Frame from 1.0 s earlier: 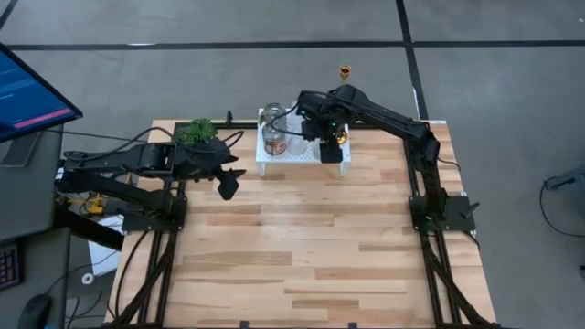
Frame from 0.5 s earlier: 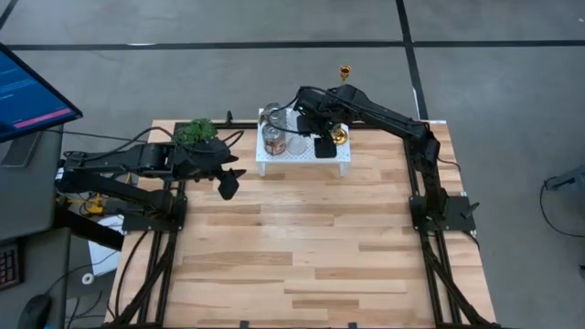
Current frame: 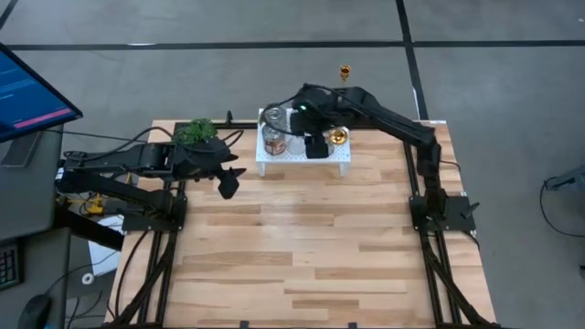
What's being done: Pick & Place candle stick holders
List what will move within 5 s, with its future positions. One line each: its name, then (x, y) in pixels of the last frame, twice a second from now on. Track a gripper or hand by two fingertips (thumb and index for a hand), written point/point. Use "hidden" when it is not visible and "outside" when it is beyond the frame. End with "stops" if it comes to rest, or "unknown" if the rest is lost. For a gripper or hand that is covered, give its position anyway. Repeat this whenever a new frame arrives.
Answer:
robot's left gripper: (237, 156)/(243, 168) (231, 154)/(235, 163) (231, 157)/(231, 157) (231, 157)/(231, 157) (231, 156)/(231, 157) (232, 156)/(232, 156) (223, 157)/(223, 158) (212, 166)/(212, 166) (212, 174)/(212, 174) (225, 186)/(225, 186) (229, 195)/(229, 195)
robot's right gripper: (303, 136)/(302, 121) (339, 136)/(340, 133) (337, 147)/(337, 147) (330, 151)/(330, 151) (334, 147)/(334, 147) (328, 147)/(328, 147) (342, 141)/(342, 141) (378, 139)/(378, 139) (398, 142)/(398, 142) (374, 160)/(374, 160) (371, 165)/(371, 165)

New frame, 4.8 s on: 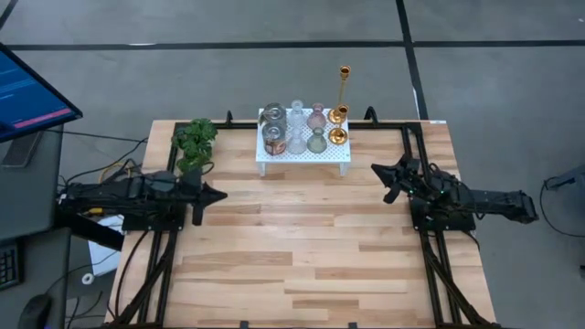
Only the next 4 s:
human hand: outside outside outside outside outside (3, 300)/(23, 293) (9, 305)/(27, 293) (16, 310)/(33, 294) (21, 309)/(41, 296)
robot's left gripper: (228, 194)/(228, 195) (231, 195)/(231, 195) (236, 195)/(236, 195) (237, 197)/(237, 198) (240, 200)/(240, 200) (235, 193)/(235, 194) (235, 193)/(235, 194) (235, 193)/(235, 194) (235, 189)/(235, 189)

